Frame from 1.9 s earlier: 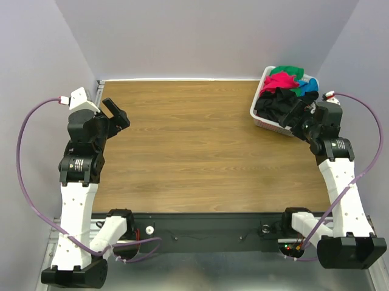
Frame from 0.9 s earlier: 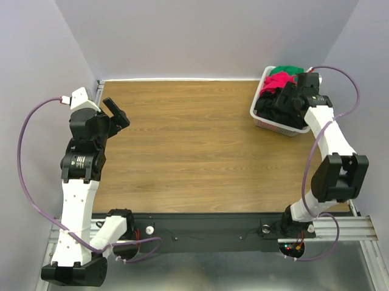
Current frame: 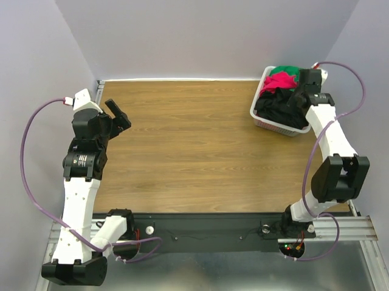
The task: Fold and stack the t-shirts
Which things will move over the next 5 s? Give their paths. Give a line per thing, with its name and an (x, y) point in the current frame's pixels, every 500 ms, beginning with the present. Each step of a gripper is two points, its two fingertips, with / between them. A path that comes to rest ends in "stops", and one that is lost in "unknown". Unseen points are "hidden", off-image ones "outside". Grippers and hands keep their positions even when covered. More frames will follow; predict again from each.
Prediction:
black t-shirt: (281, 108) (281, 108) (281, 108) (285, 105) (275, 91) (250, 92) (178, 120) (180, 151) (189, 159) stops
left gripper: (108, 101)/(126, 125) (109, 102)/(127, 126) (108, 102)/(126, 126) (108, 102)/(126, 126) (108, 102)/(127, 126) (107, 100)/(126, 124) (101, 97)/(122, 121) (106, 107)/(126, 129) (122, 131)/(139, 150) (136, 144)/(145, 154) (141, 150)/(142, 152)
right gripper: (295, 94)/(289, 105) (296, 91)/(290, 102) (289, 111)/(286, 116) (296, 89)/(295, 92) (285, 43)/(284, 46) (241, 14)/(240, 17) (190, 36)/(190, 39) (231, 108)/(231, 112) (248, 126)/(241, 144) (248, 143)/(240, 163) (244, 150)/(234, 168)

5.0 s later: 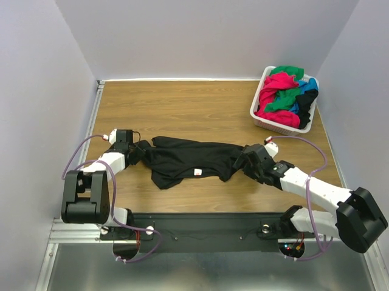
black t-shirt: (191, 159) (191, 159) (188, 156) (178, 121) (181, 124) (163, 83) (171, 108) (183, 142) (187, 156) (183, 136) (174, 76)
left gripper: (141, 150)/(142, 152) (139, 152)/(141, 154) (133, 148)/(135, 149) (101, 95)/(103, 98) (101, 74)/(103, 77) (97, 21)/(99, 23) (114, 94)/(115, 97) (133, 173)/(133, 175) (134, 173)/(134, 176) (125, 113)/(126, 116) (87, 46)/(88, 49)
right gripper: (244, 150)/(234, 168) (235, 155)/(229, 169) (237, 156)/(235, 160) (239, 100)/(239, 103) (232, 76)/(232, 79) (210, 31)/(210, 34) (225, 90)/(225, 93) (243, 149)/(243, 153) (247, 165)/(247, 168) (229, 101)/(228, 105) (243, 42)/(242, 45)

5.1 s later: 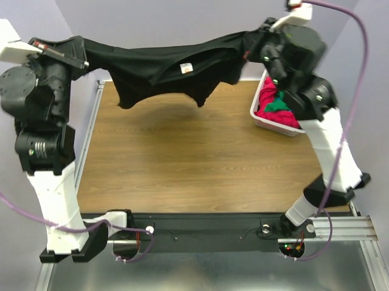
black t-shirt: (173, 68) (179, 93) (181, 113) (170, 70) (182, 98) (186, 136) (188, 144) (187, 144) (185, 143) (180, 143) (179, 144)
left gripper: (81, 38)/(83, 40) (48, 61)/(50, 62) (74, 32)/(77, 34) (77, 31)/(79, 33) (102, 101)/(106, 105) (118, 140)/(131, 151) (110, 128)/(134, 142) (138, 95)/(153, 114) (150, 95)/(160, 113) (141, 120)/(151, 134) (166, 152)/(174, 162)
right gripper: (246, 35)/(245, 38) (291, 37)/(290, 40) (245, 25)/(244, 28) (242, 27)/(241, 30) (242, 81)/(241, 87) (238, 127)/(236, 148) (236, 130)/(233, 155) (223, 137)/(219, 159) (216, 130)/(211, 153) (207, 109)/(205, 130) (192, 90)/(191, 111)

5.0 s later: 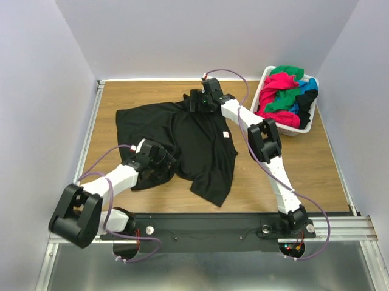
black t-shirt: (179, 144) (177, 145) (177, 145) (177, 145) (179, 144) (185, 140) stops
left gripper: (166, 152)/(174, 162) (154, 137)/(160, 152) (128, 112)/(134, 122) (123, 102)/(132, 113) (129, 98)/(136, 109) (134, 87)/(140, 100) (124, 70)/(134, 88) (110, 112)/(123, 127) (126, 144)/(132, 159) (128, 152)/(130, 170) (128, 153)/(128, 173)
right gripper: (192, 90)/(191, 111) (191, 89)/(190, 110) (208, 75)/(206, 99) (207, 101)/(207, 113) (214, 109)/(215, 115) (222, 107)/(223, 114) (217, 88)/(218, 106) (217, 113)/(216, 136) (244, 140)/(236, 164) (243, 144)/(235, 168) (243, 146)/(236, 170)

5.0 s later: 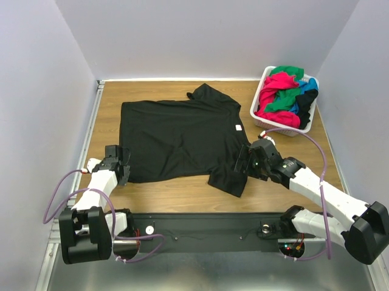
black t-shirt: (185, 139) (185, 139) (185, 139) (187, 142) (192, 146) (189, 142) (189, 136) stops
left gripper: (128, 153)/(128, 173) (128, 164)/(127, 175) (128, 169)/(127, 175) (127, 172)/(126, 176) (125, 173)/(124, 176) (124, 162)/(123, 166) (124, 147)/(123, 150) (127, 142)/(125, 148) (128, 134)/(123, 148) (124, 116)/(117, 135) (140, 124)/(127, 143)
right gripper: (243, 146)/(236, 170) (236, 166)/(233, 193) (236, 181)/(235, 193) (245, 189)/(244, 194) (253, 193)/(252, 197) (243, 172)/(241, 175) (243, 144)/(242, 147) (241, 131)/(239, 134) (234, 124)/(232, 132) (229, 113)/(225, 135) (224, 120)/(218, 143)

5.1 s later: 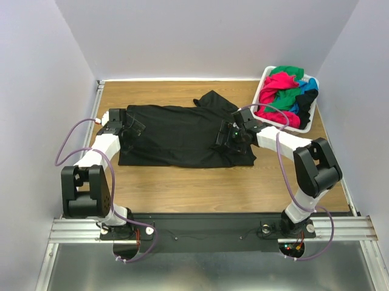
black t-shirt: (189, 134) (189, 134) (189, 134) (189, 134) (190, 134) (193, 146) (193, 159) stops
left gripper: (144, 127)/(130, 145) (146, 131)/(129, 154) (146, 133)/(129, 155) (149, 131)/(131, 153) (156, 127)/(137, 147) (155, 139)/(137, 158) (146, 136)/(132, 155) (136, 111)/(121, 127) (137, 114)/(124, 128) (137, 118)/(129, 127) (137, 121)/(131, 128)
right gripper: (223, 122)/(217, 145) (221, 122)/(213, 145) (216, 112)/(209, 134) (217, 110)/(210, 132) (228, 126)/(221, 148) (241, 144)/(233, 167) (244, 138)/(235, 162) (218, 94)/(213, 115) (208, 94)/(206, 111) (211, 110)/(211, 116) (213, 112)/(213, 115)

